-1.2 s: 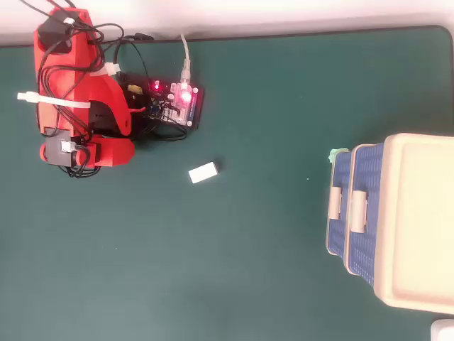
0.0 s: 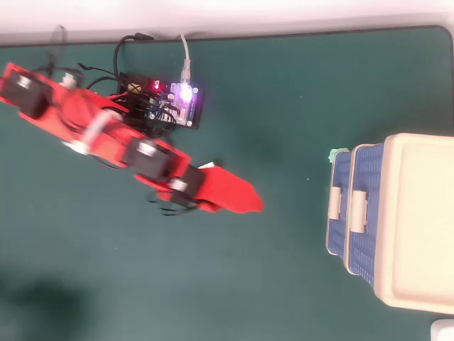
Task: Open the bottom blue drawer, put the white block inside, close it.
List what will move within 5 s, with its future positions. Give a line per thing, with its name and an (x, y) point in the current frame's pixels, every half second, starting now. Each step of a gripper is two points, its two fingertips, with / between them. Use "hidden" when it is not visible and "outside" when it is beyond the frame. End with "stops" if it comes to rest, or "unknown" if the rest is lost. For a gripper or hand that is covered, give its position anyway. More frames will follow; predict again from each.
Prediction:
blue drawer with cream handle: (375, 207) (375, 207) (375, 207) (375, 207) (356, 206) (339, 205) stops
red robot gripper: (262, 206)/(255, 202) (318, 202)/(300, 199) (337, 194)/(322, 196) (344, 202)/(334, 203) (324, 205)/(317, 202) (287, 199)/(280, 197) (230, 198)/(212, 179) (205, 192)/(181, 162) (212, 184)/(190, 157) (213, 176)/(198, 158) (246, 203)/(233, 194)

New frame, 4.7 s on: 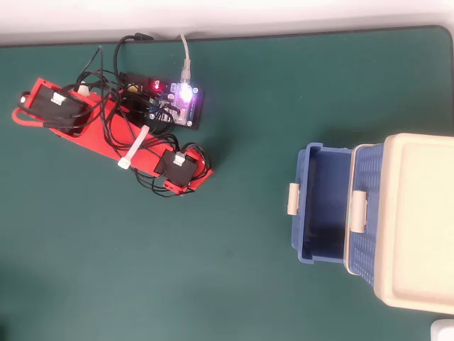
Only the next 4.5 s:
white block: hidden (264, 241) (304, 220) (325, 194) (328, 188) (340, 190) hidden hidden hidden hidden
blue drawer with cream handle: (336, 205) (336, 205) (336, 205) (336, 205) (336, 205) (349, 206) (368, 207) (375, 207) stops
red robot gripper: (211, 173)/(201, 160) (270, 224)/(255, 217) (320, 213)/(304, 210) (332, 201)/(301, 192) (307, 200)/(291, 195) (312, 202)/(306, 199) (337, 203)/(330, 200) (303, 193)/(297, 190) (232, 175)/(227, 172) (161, 158)/(158, 155)

